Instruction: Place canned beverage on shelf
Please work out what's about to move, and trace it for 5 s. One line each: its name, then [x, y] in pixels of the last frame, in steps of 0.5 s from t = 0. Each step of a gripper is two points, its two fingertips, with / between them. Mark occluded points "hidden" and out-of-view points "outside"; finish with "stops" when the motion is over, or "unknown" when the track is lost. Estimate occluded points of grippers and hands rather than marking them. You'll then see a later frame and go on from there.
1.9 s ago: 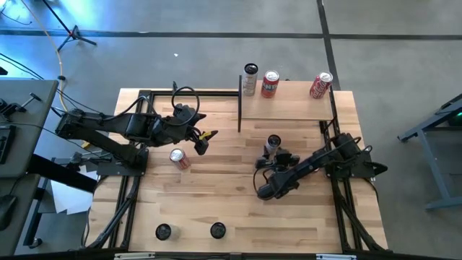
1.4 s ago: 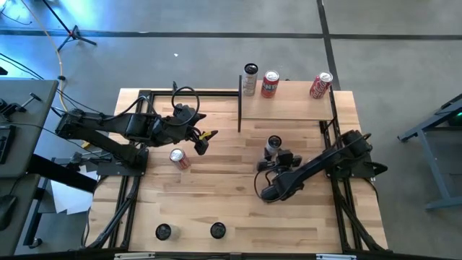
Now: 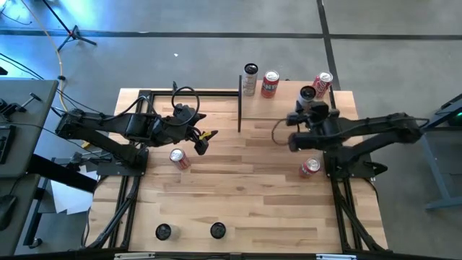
slim silver can with black top: [304, 102] [293, 92] [293, 91] [295, 90] [294, 89] [295, 86] stops
robot's right gripper: [299, 101]/[311, 100] [288, 93]/[300, 93] [287, 91]/[298, 92] [289, 91]/[300, 93] [290, 89]/[301, 91] [287, 86]/[298, 87] [287, 86]/[301, 88] [287, 87]/[300, 88] [288, 88]/[301, 90] [289, 87]/[301, 88] [289, 84]/[302, 85]

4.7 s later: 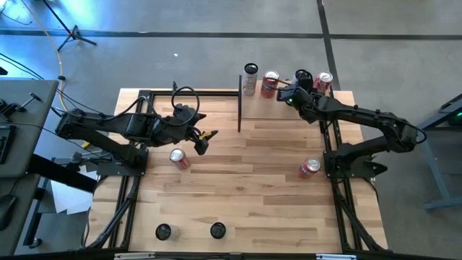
robot's right gripper: [289, 85]/[302, 86] [290, 84]/[302, 84] [288, 84]/[303, 84] [288, 87]/[302, 88] [288, 95]/[302, 96] [292, 120]/[306, 120] [308, 160]/[320, 155] [311, 173]/[324, 167] [309, 169]/[323, 164] [300, 174]/[312, 170] [274, 181]/[283, 174]

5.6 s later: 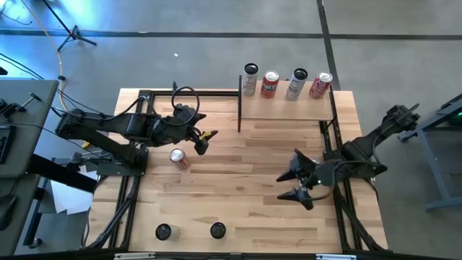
robot's left gripper: [206, 116]/[217, 131] [207, 116]/[217, 130] [214, 126]/[222, 140] [176, 146]/[187, 158] [162, 159]/[176, 168] [169, 161]/[183, 167] [168, 148]/[182, 154] [166, 153]/[182, 158] [171, 155]/[186, 158] stops

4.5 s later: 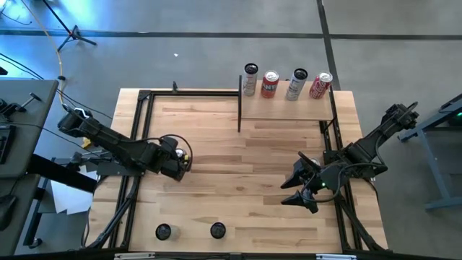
red soda can: [181, 159] [182, 159] [183, 159] [185, 159] [188, 160] [201, 154] [222, 132] [239, 115] [248, 107] [255, 101] [257, 100]
robot's left gripper: [172, 155]/[186, 159] [174, 156]/[188, 159] [177, 153]/[189, 161] [182, 152]/[192, 160] [186, 154]/[194, 160] [199, 146]/[208, 153] [223, 127]/[231, 136] [236, 106]/[243, 116] [255, 98]/[260, 108] [258, 93]/[265, 102] [255, 93]/[263, 101]

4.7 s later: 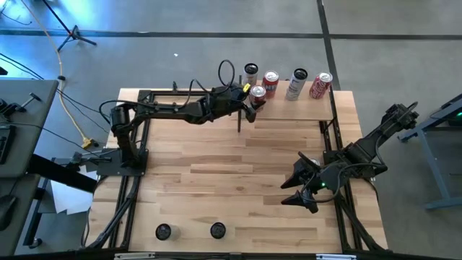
robot's left gripper: [256, 91]/[263, 100] [255, 94]/[263, 102] [255, 95]/[264, 103] [256, 94]/[266, 105] [257, 92]/[267, 103] [260, 96]/[268, 110] [257, 92]/[265, 105] [256, 94]/[264, 106] [246, 95]/[253, 108] [201, 117]/[208, 130] [175, 126]/[184, 137]

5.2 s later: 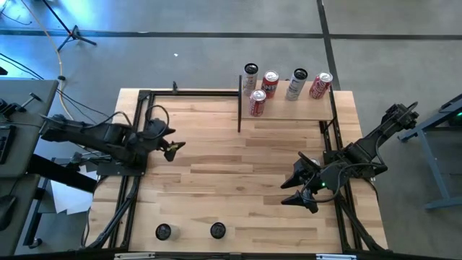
robot's right gripper: [282, 202]/[281, 188] [277, 193]/[277, 179] [262, 165]/[267, 152] [256, 122]/[269, 119] [248, 117]/[262, 114] [246, 110]/[260, 108] [248, 107]/[262, 106] [250, 104]/[265, 105] [248, 106]/[262, 105] [246, 102]/[262, 97] [248, 101]/[263, 98]

